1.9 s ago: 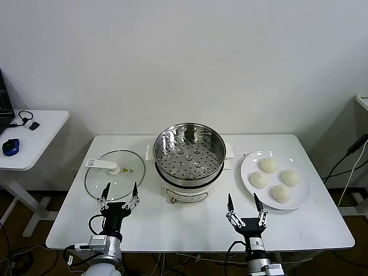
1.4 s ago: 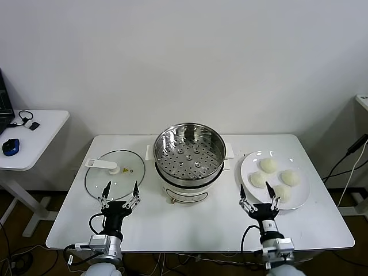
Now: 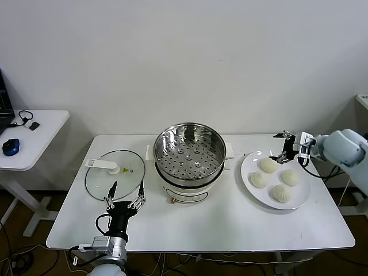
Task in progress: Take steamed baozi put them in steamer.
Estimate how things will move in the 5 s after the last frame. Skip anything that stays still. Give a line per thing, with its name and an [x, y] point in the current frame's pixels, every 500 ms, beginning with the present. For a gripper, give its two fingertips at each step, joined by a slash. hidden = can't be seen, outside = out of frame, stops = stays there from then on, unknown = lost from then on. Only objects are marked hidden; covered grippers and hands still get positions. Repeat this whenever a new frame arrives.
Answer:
white baozi: [269, 165] [269, 165] [269, 165] [269, 165] [268, 165] [267, 165] [268, 164] [269, 160] [252, 138] [222, 131] [204, 133]
robot's left gripper: [117, 179]/[142, 178] [117, 179]/[142, 177] [114, 179]/[139, 177] [110, 180]/[134, 178] [111, 180]/[135, 179] [109, 180]/[134, 179] [109, 180]/[134, 178] [107, 180]/[132, 178] [106, 178]/[131, 176] [107, 179]/[132, 177] [109, 178]/[135, 176]
robot's right gripper: [273, 137]/[269, 157] [275, 155]/[279, 174] [277, 151]/[282, 169] [273, 153]/[278, 170] [268, 156]/[273, 173] [267, 156]/[272, 173] [268, 159]/[271, 172] [268, 154]/[273, 167] [247, 129]/[255, 141] [213, 125]/[225, 136] [193, 127]/[207, 135]

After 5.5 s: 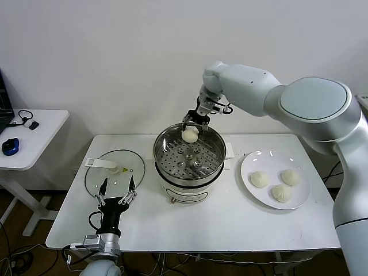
white baozi: [190, 135] [189, 139] stops
robot's left gripper: [107, 176]/[132, 173] [106, 175]/[131, 173] [105, 174]/[131, 172] [105, 174]/[130, 172] [104, 174]/[130, 172] [101, 174]/[127, 171] [102, 174]/[128, 172] [102, 176]/[129, 173] [102, 179]/[128, 177] [99, 181]/[125, 179] [98, 181]/[125, 179]
robot's right gripper: [184, 131]/[198, 137] [183, 136]/[196, 142] [181, 138]/[194, 144] [181, 135]/[197, 143] [180, 129]/[199, 138] [190, 125]/[210, 135] [231, 118]/[246, 133] [265, 138]/[272, 157] [273, 161]/[279, 179] [264, 168]/[268, 186] [258, 171]/[261, 189]

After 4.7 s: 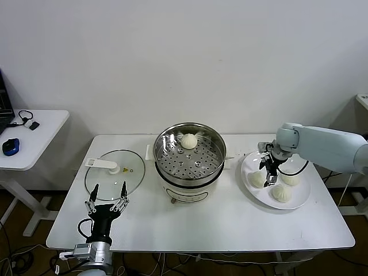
white baozi: [259, 179] [258, 179] [256, 173] [240, 145] [202, 135] [186, 145] [172, 154] stops
robot's right gripper: [261, 170]/[265, 188] [258, 172]/[260, 188] [257, 170]/[258, 179] [240, 143]/[243, 153] [203, 131]/[205, 143] [174, 142]/[176, 154] [172, 150]/[173, 162] [172, 145]/[174, 163] [192, 135]/[195, 154] [238, 141]/[245, 161] [270, 162]/[278, 182]

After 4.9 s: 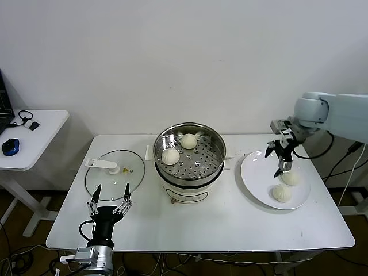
white baozi: [282, 193] [282, 193] [282, 193] [282, 193] [282, 193] [271, 177] [249, 161] [222, 159] [195, 157] [192, 166] [190, 170]
robot's left gripper: [101, 181]/[128, 180] [101, 184]/[128, 183] [100, 185]/[127, 184] [99, 184]/[127, 183] [100, 183]/[127, 182] [99, 182]/[127, 181] [99, 179]/[126, 178] [97, 179]/[125, 178] [97, 180]/[125, 178] [92, 180]/[121, 178] [91, 180]/[119, 178]
robot's right gripper: [266, 157]/[273, 177] [276, 176]/[284, 195] [278, 181]/[286, 200] [279, 184]/[287, 203] [280, 187]/[286, 202] [271, 174]/[280, 189] [247, 148]/[259, 161] [210, 138]/[224, 150] [188, 152]/[205, 160] [183, 166]/[201, 172] [178, 165]/[200, 172]

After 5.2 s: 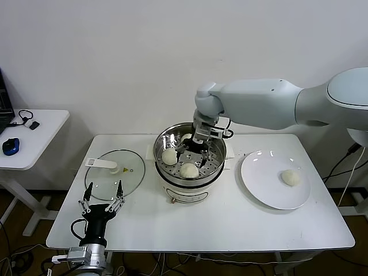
white baozi: [290, 177] [290, 177] [290, 177] [290, 177] [290, 177] [291, 177] [291, 176] [290, 177] [290, 173] [273, 159] [246, 140]
robot's left gripper: [92, 180]/[120, 178] [93, 178]/[121, 177] [97, 179]/[125, 177] [98, 183]/[125, 182] [97, 188]/[125, 187] [99, 188]/[127, 187] [99, 188]/[127, 187] [99, 187]/[127, 186] [99, 187]/[126, 186] [99, 184]/[127, 183] [99, 180]/[127, 180]
robot's right gripper: [178, 163]/[200, 170] [202, 145]/[222, 157] [248, 141]/[261, 158] [274, 156]/[286, 174] [285, 162]/[295, 180] [290, 169]/[299, 186] [289, 170]/[298, 187] [290, 170]/[297, 185] [290, 168]/[296, 183] [284, 157]/[292, 171] [260, 132]/[268, 148]

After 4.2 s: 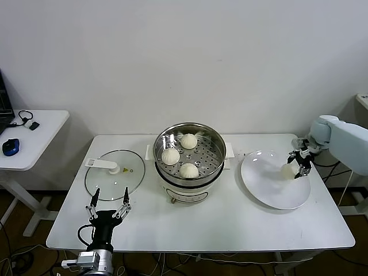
white baozi: [290, 171] [262, 152] [235, 132] [220, 132] [214, 145] [209, 155] stops
robot's left gripper: [99, 186]/[126, 185] [99, 183]/[127, 182] [98, 178]/[126, 178] [95, 178]/[123, 177] [93, 180]/[121, 178] [91, 180]/[119, 178] [89, 179]/[118, 178] [90, 178]/[119, 177] [93, 178]/[122, 178] [98, 180]/[126, 180] [104, 184]/[131, 185]
robot's right gripper: [290, 166]/[296, 181] [278, 147]/[286, 162] [246, 123]/[253, 139] [213, 123]/[218, 139] [209, 141]/[214, 156] [210, 148]/[215, 163] [209, 138]/[213, 157] [213, 118]/[211, 138] [226, 113]/[212, 131] [243, 107]/[221, 121] [289, 160]/[262, 163]

